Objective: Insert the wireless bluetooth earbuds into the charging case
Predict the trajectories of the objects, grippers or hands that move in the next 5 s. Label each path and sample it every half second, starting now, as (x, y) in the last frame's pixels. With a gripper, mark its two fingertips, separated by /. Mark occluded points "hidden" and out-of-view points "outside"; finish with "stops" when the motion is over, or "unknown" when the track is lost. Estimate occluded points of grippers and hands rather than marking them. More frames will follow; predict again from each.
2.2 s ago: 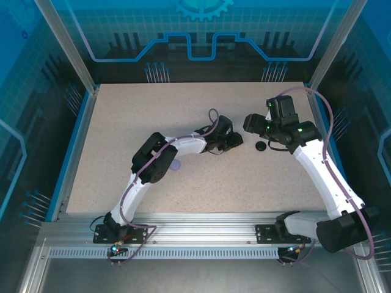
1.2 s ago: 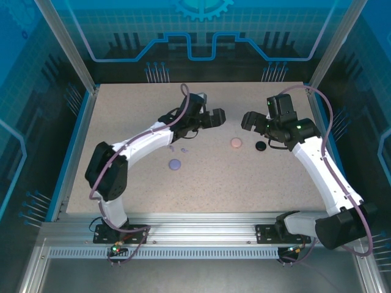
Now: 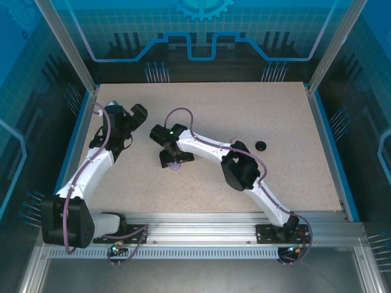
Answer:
purple charging case: (175, 164) (175, 164) (183, 162) (198, 152) (218, 130) (215, 128) (214, 128) (214, 128) (214, 128) (211, 119) (206, 108)
robot's left gripper: (126, 124)/(141, 110) (128, 126)/(142, 112) (129, 126)/(143, 112) (151, 123)/(164, 113) (193, 128)/(204, 124) (204, 132)/(211, 130) (209, 128)/(214, 126) (212, 126)/(215, 125) (212, 125)/(215, 124) (211, 126)/(213, 125) (206, 110)/(208, 109)
robot's right gripper: (169, 164)/(186, 160) (170, 166)/(184, 162) (171, 166)/(180, 164) (196, 146)/(206, 147) (216, 126)/(223, 132) (213, 123)/(218, 131) (211, 122)/(216, 129) (210, 121)/(215, 128) (210, 120)/(215, 128) (209, 118)/(217, 131) (235, 101)/(247, 111)

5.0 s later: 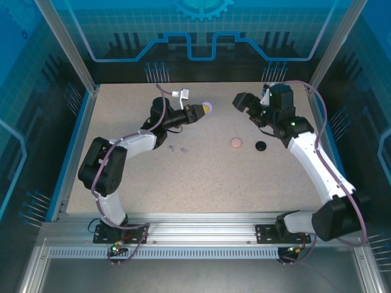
purple charging case: (206, 108) (210, 114) (213, 120) (213, 119) (212, 118) (212, 120) stops
robot's left gripper: (206, 110)/(208, 109) (212, 119)/(213, 118) (213, 121)/(214, 121) (214, 121)/(214, 121) (212, 119)/(213, 119) (211, 120)/(213, 121) stops
robot's right gripper: (235, 101)/(247, 111) (220, 118)/(231, 120) (221, 117)/(230, 119) (229, 117)/(238, 120) (222, 112)/(231, 126) (208, 109)/(215, 122) (208, 111)/(212, 120) (208, 111)/(212, 119) (208, 112)/(212, 120) (208, 111)/(212, 120) (216, 99)/(224, 115)

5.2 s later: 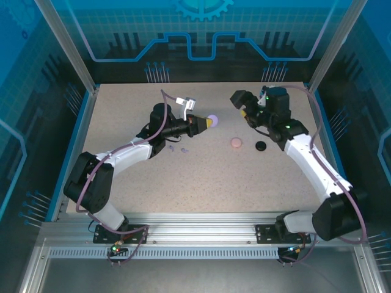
robot's right gripper: (232, 98)/(241, 111) (224, 122)/(235, 121) (218, 125)/(229, 125) (226, 122)/(236, 124) (221, 120)/(230, 119) (222, 122)/(230, 123) (224, 123)/(232, 125) (222, 127)/(228, 127) (220, 125)/(226, 126) (221, 123)/(224, 123) (220, 122)/(220, 122)

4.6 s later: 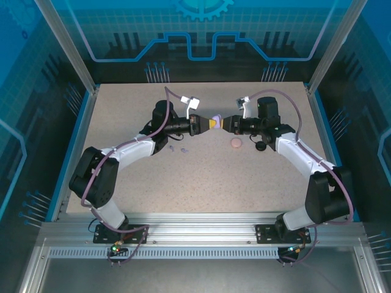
purple charging case: (216, 121) (217, 119) (219, 114) (217, 112) (211, 117) (210, 118) (209, 119) (209, 122) (206, 121) (191, 109) (175, 99)
robot's left gripper: (213, 122)/(215, 123) (214, 121)/(215, 121) (207, 119)/(215, 123) (206, 111)/(211, 116) (206, 121)/(209, 122) (207, 122)/(209, 123) (208, 123)/(210, 123) (209, 124)/(210, 124) (205, 125)/(207, 125) (191, 112)/(194, 113) (177, 102)/(180, 103)
robot's right gripper: (220, 123)/(223, 123) (220, 122)/(220, 122) (224, 117)/(224, 117) (224, 109)/(224, 109) (213, 117)/(213, 117) (213, 118)/(213, 118) (213, 118)/(213, 118) (214, 118)/(215, 117) (218, 106)/(226, 100) (225, 107)/(236, 106) (213, 123)/(226, 125)

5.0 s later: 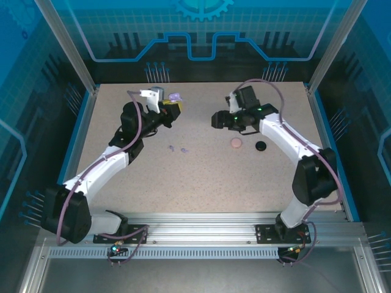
purple charging case: (175, 99) (168, 104) (160, 106) (148, 106) (144, 106) (146, 106) (146, 106) (146, 106) (146, 106) (147, 106) (154, 107)
robot's left gripper: (177, 102)/(180, 103) (170, 104)/(173, 105) (164, 107)/(167, 108) (150, 107)/(154, 107) (147, 108)/(151, 108) (149, 108)/(152, 107) (149, 108)/(152, 107) (149, 108)/(152, 107) (149, 108)/(152, 107) (149, 108)/(153, 107) (154, 109)/(157, 109)
robot's right gripper: (214, 123)/(226, 125) (191, 131)/(204, 131) (182, 146)/(193, 143) (171, 144)/(179, 141) (180, 150)/(188, 147) (180, 150)/(187, 147) (178, 150)/(185, 147) (180, 152)/(186, 149) (180, 151)/(184, 149) (181, 151)/(183, 150) (187, 149)/(188, 148)

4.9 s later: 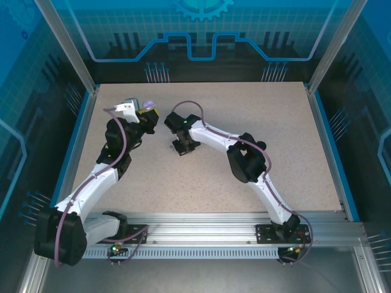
purple charging case: (149, 106) (172, 112) (193, 114) (199, 106) (201, 103) (202, 104) stops
purple earbud: hidden hidden hidden (208, 99) (207, 100) (206, 102) (207, 104) stops
robot's left gripper: (152, 108)/(155, 108) (174, 115)/(177, 116) (194, 116)/(197, 119) (201, 107)/(204, 111) (203, 105)/(205, 109) (203, 104)/(206, 108) (204, 106)/(207, 109) (205, 108)/(208, 111) (206, 109)/(209, 112) (207, 108)/(209, 112) (203, 105)/(206, 108)
robot's right gripper: (185, 151)/(186, 150) (202, 115)/(203, 115) (216, 87)/(217, 87) (211, 92)/(211, 93) (209, 90)/(209, 90) (207, 96)/(207, 96) (208, 99)/(208, 99) (210, 101)/(210, 101) (212, 103)/(212, 103) (213, 104)/(213, 104) (211, 106)/(213, 107)

